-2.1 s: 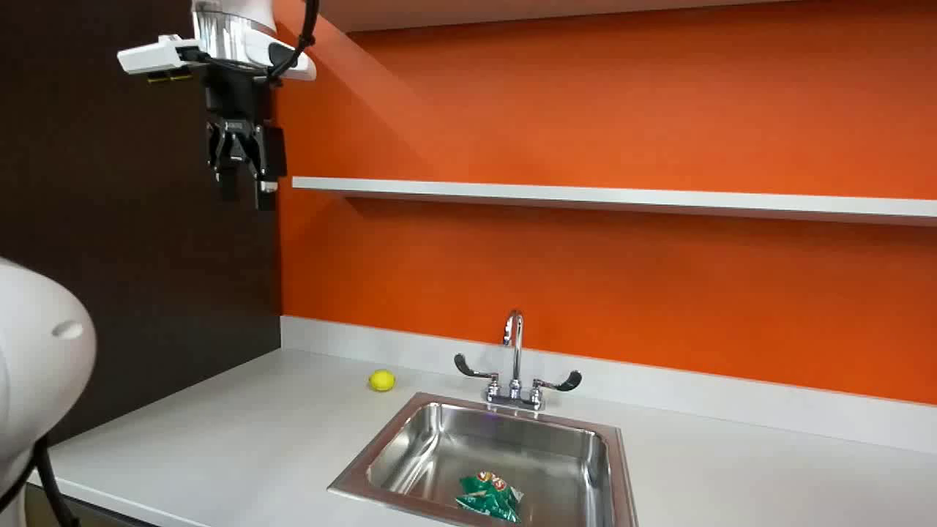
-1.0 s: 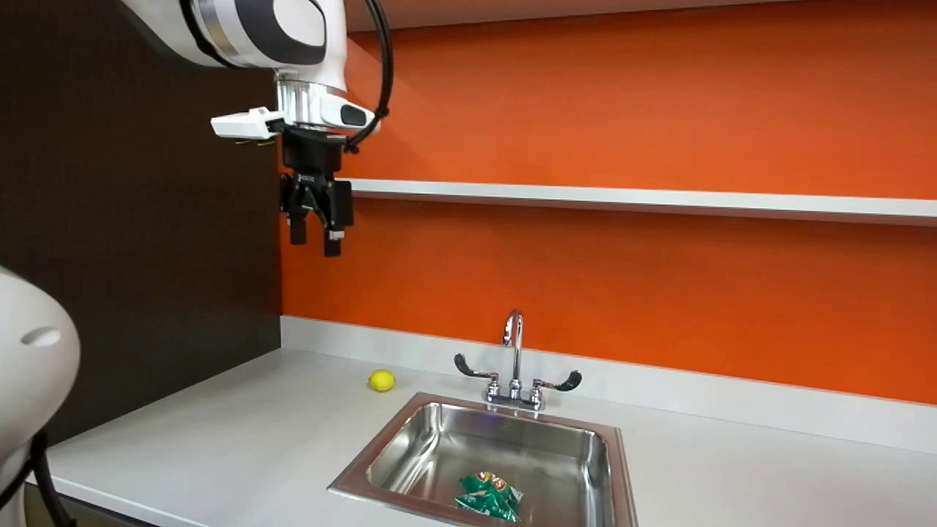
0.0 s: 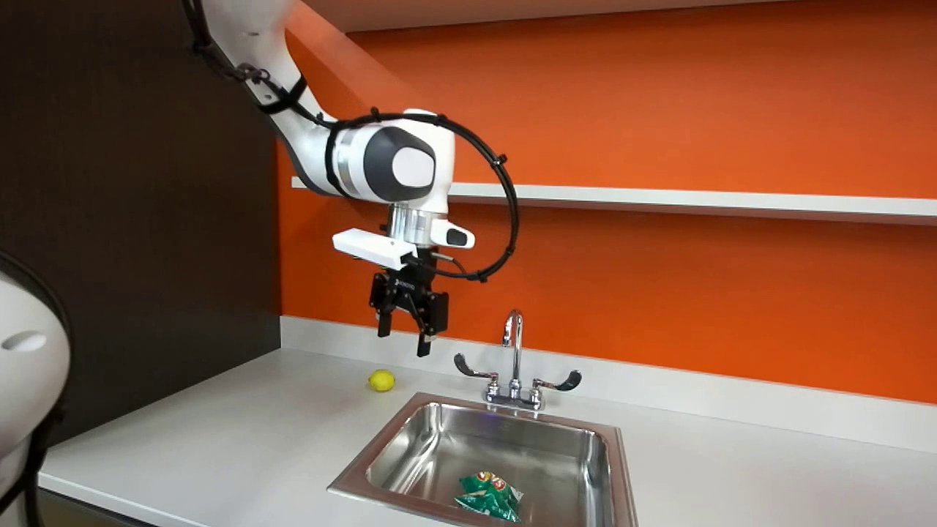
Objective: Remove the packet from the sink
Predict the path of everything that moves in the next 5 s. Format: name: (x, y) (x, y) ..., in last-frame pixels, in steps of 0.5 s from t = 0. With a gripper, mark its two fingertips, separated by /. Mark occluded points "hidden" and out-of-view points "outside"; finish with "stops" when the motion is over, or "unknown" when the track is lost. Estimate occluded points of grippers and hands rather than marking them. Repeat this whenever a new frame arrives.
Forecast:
gripper: (424, 355)/(385, 337) (454, 383)/(416, 368) (472, 410)/(433, 395) (489, 437)/(448, 420) (505, 462)/(463, 444) (512, 475)/(470, 458) (512, 479)/(471, 465) (506, 487)/(464, 473) (503, 490)/(462, 478) (491, 493)/(473, 487) (481, 487)/(481, 487)

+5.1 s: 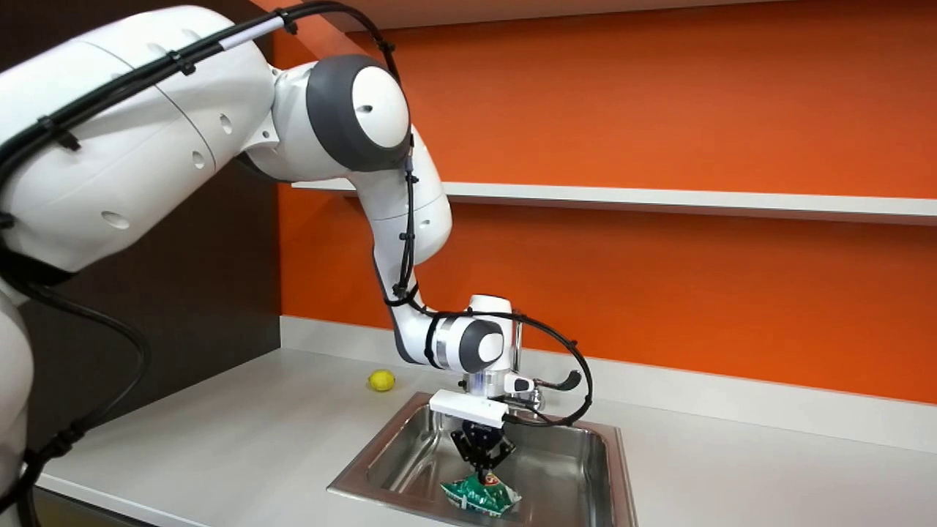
green chip packet: (482, 495) (465, 463) (448, 432) (425, 402) (373, 384) (325, 392) (311, 413) stops
gripper: (481, 486)/(480, 486) (471, 464)/(471, 463) (450, 433)/(450, 432) (431, 389)/(431, 388) (375, 369)/(375, 369) (328, 379)/(327, 379) (317, 400)/(313, 400) (330, 386)/(303, 387) (323, 350)/(288, 347) (288, 331)/(255, 323) (250, 319)/(212, 308)

